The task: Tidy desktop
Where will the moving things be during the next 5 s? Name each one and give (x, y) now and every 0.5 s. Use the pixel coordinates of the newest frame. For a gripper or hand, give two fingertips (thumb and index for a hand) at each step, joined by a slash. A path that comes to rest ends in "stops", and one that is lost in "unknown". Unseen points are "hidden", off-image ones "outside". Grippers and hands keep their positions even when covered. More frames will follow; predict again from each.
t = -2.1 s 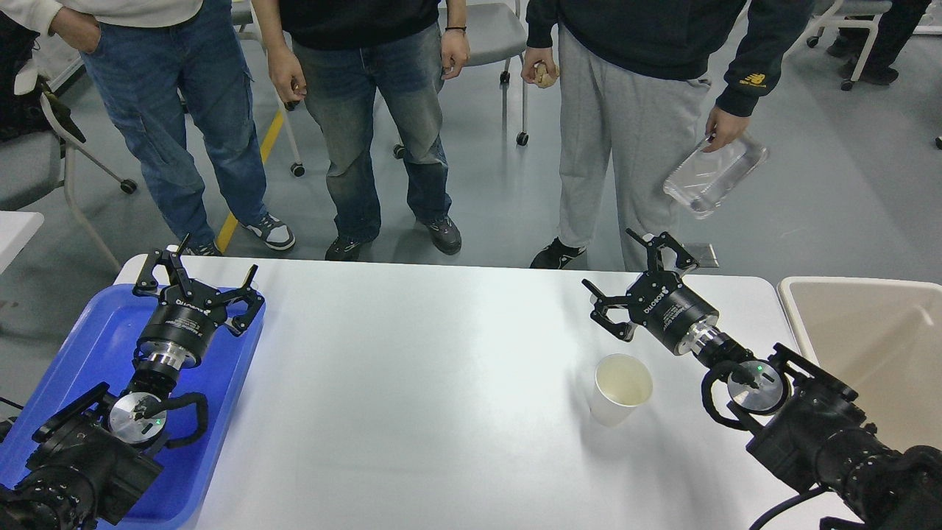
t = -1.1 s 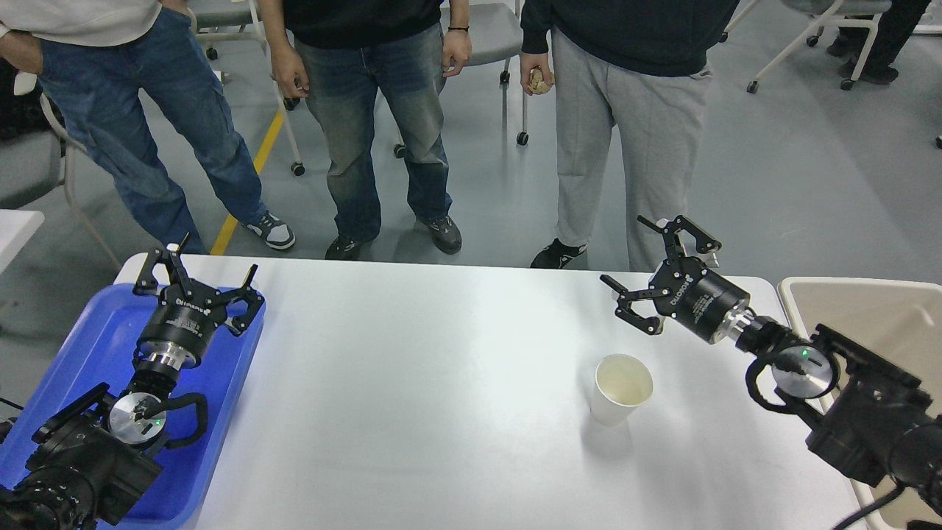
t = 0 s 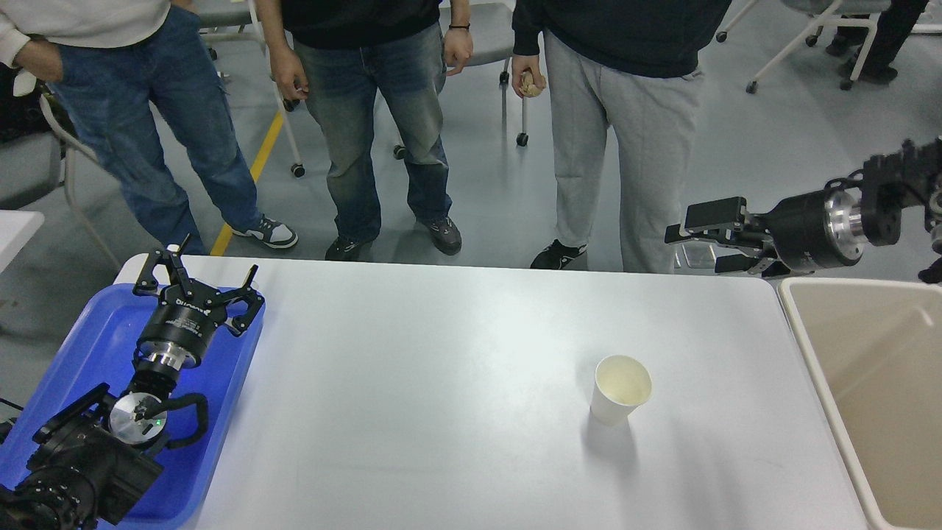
white paper cup: (620, 390) (620, 390) (620, 390) (620, 390) (620, 390) (625, 390) (634, 389) (652, 364) (692, 297) (784, 224) (896, 201)
hand of person in grey trousers on the left: (540, 84)/(528, 94) (540, 83)/(528, 94) (539, 83)/(527, 93) (541, 81)/(529, 91) (547, 76)/(535, 86) (556, 72)/(544, 83) (568, 69)/(555, 80) (593, 65)/(578, 77) outside outside outside
robot's right gripper: (660, 221)/(702, 250) (688, 284)/(745, 288) (650, 326)/(705, 322) (623, 352)/(677, 350) (616, 370)/(669, 371) (622, 377)/(656, 377) (640, 379)/(640, 379) (657, 361)/(657, 361) (697, 282)/(697, 282) (768, 205)/(768, 205) (931, 195)/(931, 195)

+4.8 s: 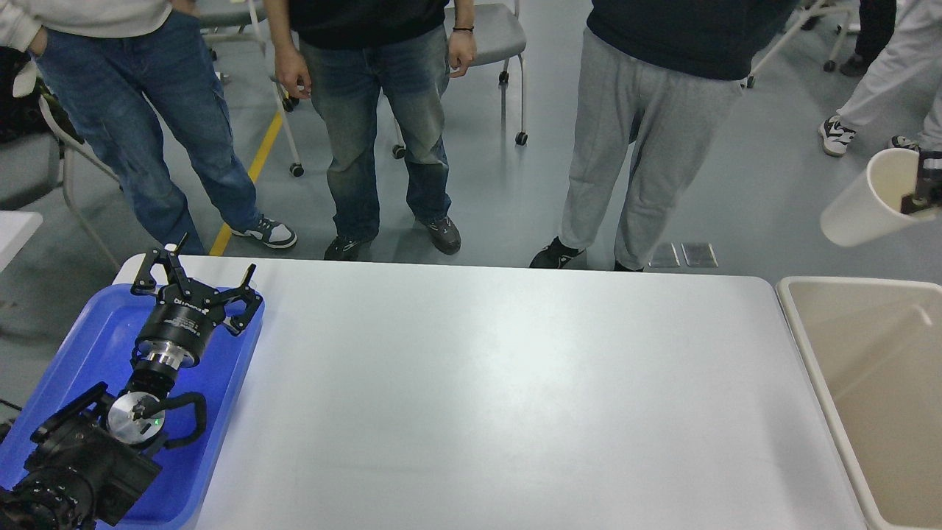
white paper cup: (876, 197) (939, 208) hidden hidden (926, 399) hidden hidden hidden hidden hidden hidden
hand of middle person on the left: (309, 91)/(297, 100) (305, 87)/(294, 96) (301, 89)/(293, 103) (302, 91)/(294, 105) (284, 80)/(275, 95) (287, 77)/(279, 89) (327, 87)/(321, 98) (349, 93)/(345, 105) (303, 85)/(294, 100) outside (298, 82)/(292, 97)
hand of middle person on the right: (450, 68)/(456, 77) (447, 69)/(453, 78) (445, 75)/(451, 84) (446, 70)/(451, 79) (428, 80)/(435, 88) (425, 84)/(433, 93) (462, 67)/(469, 75) (486, 56)/(492, 64) (446, 74)/(452, 83) (427, 75)/(434, 84) (436, 62)/(444, 71)
robot's right gripper: (884, 190)/(884, 190) outside outside outside outside outside outside outside (932, 182)/(873, 229) (806, 112)/(754, 164) (689, 113)/(642, 163)

